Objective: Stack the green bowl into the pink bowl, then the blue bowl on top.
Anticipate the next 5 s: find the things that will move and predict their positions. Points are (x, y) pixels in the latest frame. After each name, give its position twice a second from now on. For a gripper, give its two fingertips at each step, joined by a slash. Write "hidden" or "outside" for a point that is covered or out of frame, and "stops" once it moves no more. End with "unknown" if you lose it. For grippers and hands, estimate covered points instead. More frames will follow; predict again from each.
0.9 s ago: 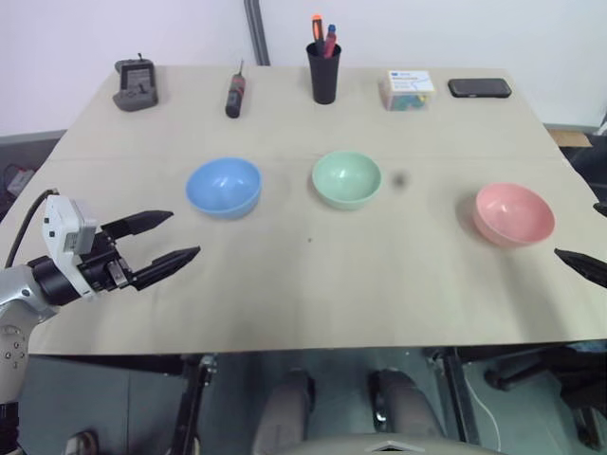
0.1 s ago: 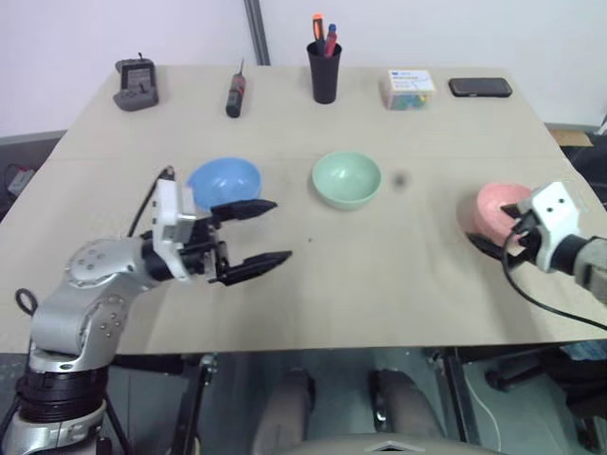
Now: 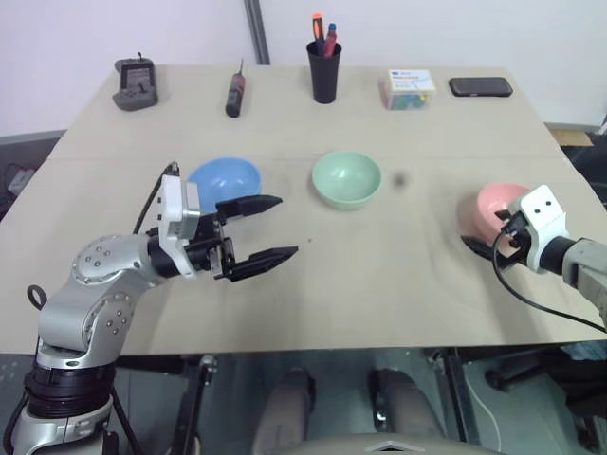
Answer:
pink bowl: (513, 215) (493, 205) (421, 223) (375, 240) (375, 241) (375, 241) (375, 241) (375, 241) (375, 241) (369, 243) (377, 243)
green bowl: (346, 179) (346, 179) (346, 179) (346, 179) (346, 179) (346, 179) (351, 177) (354, 153) (390, 193) (368, 237) (377, 237)
left gripper: (283, 200)/(299, 248) (278, 192)/(299, 237) (258, 182)/(286, 221) (248, 182)/(278, 216) (250, 175)/(281, 212) (312, 164)/(317, 207) (343, 188)/(337, 206) (337, 182)/(340, 191) (367, 221)/(367, 235) (307, 154)/(310, 181) (230, 194)/(228, 211)
right gripper: (494, 213)/(460, 237) (470, 214)/(451, 225) (400, 240)/(391, 249) (359, 255)/(349, 285) (386, 172)/(369, 217) (432, 172)/(406, 218) (469, 182)/(431, 225) (476, 192)/(440, 236) (507, 203)/(469, 245) (454, 195)/(425, 244) (414, 191)/(393, 241)

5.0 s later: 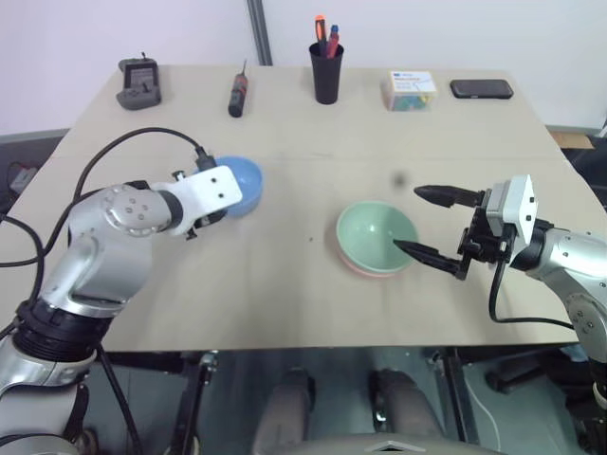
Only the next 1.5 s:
blue bowl: (226, 187) (239, 172) (341, 169) (376, 217)
left gripper: (230, 194)/(228, 211) (248, 194)/(248, 207) (330, 203)/(332, 213) (349, 202)/(344, 230)
right gripper: (414, 191)/(393, 241) (420, 198)/(397, 247) (478, 227)/(445, 275) (494, 229)/(456, 275)

